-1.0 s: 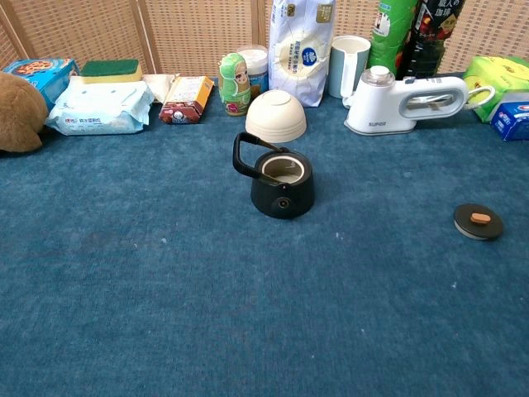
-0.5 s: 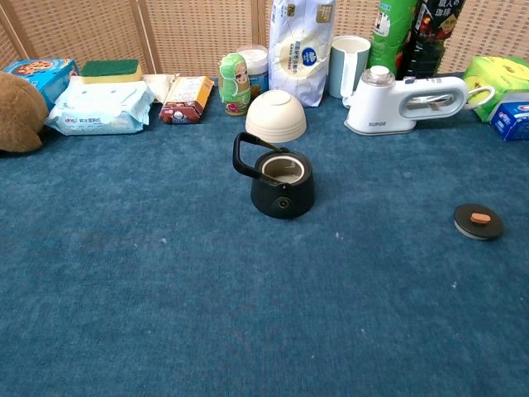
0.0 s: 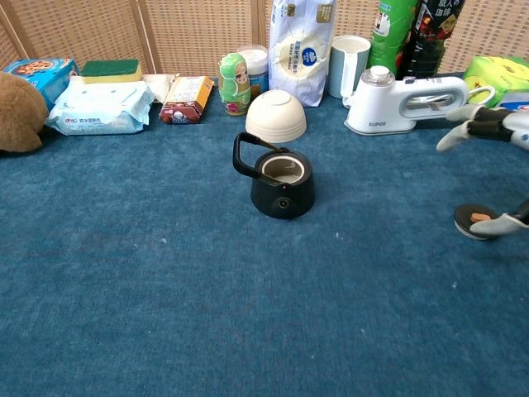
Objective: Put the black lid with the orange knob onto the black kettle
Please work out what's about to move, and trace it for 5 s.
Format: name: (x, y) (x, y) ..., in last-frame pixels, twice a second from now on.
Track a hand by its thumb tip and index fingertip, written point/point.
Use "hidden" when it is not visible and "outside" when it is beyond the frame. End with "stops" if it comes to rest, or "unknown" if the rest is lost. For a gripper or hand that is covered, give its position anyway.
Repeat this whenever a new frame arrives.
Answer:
black lid with orange knob: (479, 222) (479, 222) (479, 222) (479, 222) (479, 222) (479, 222) (475, 220) (457, 205) (407, 180) (349, 163) (307, 159)
five-fingered robot hand: (472, 228)/(439, 149) (463, 230)/(434, 165) (477, 237)/(451, 182) (478, 242)/(453, 190) (484, 242)/(460, 194) (488, 242)/(465, 200) (485, 240)/(463, 201) (467, 226)/(444, 185) (417, 201)/(396, 161) (358, 184)/(339, 145) (316, 177)/(301, 141)

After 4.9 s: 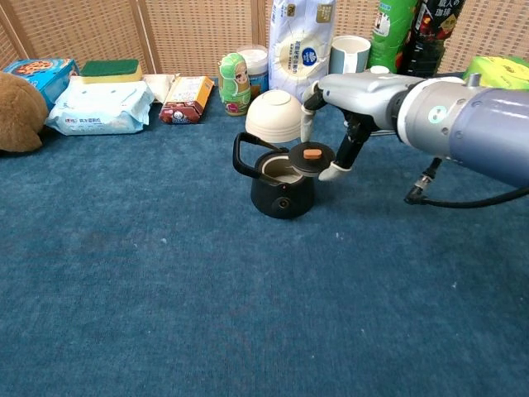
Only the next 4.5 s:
black lid with orange knob: (312, 159) (289, 159) (288, 160) (285, 162) (284, 166) stops
five-fingered robot hand: (321, 177)/(305, 141) (298, 176)/(285, 142) (295, 178)/(285, 144) (292, 178)/(283, 147) (293, 174)/(273, 105) (295, 155)/(276, 84) (300, 163)/(282, 93) (311, 156)/(292, 81) (384, 124)/(364, 28) (516, 115)/(500, 3)

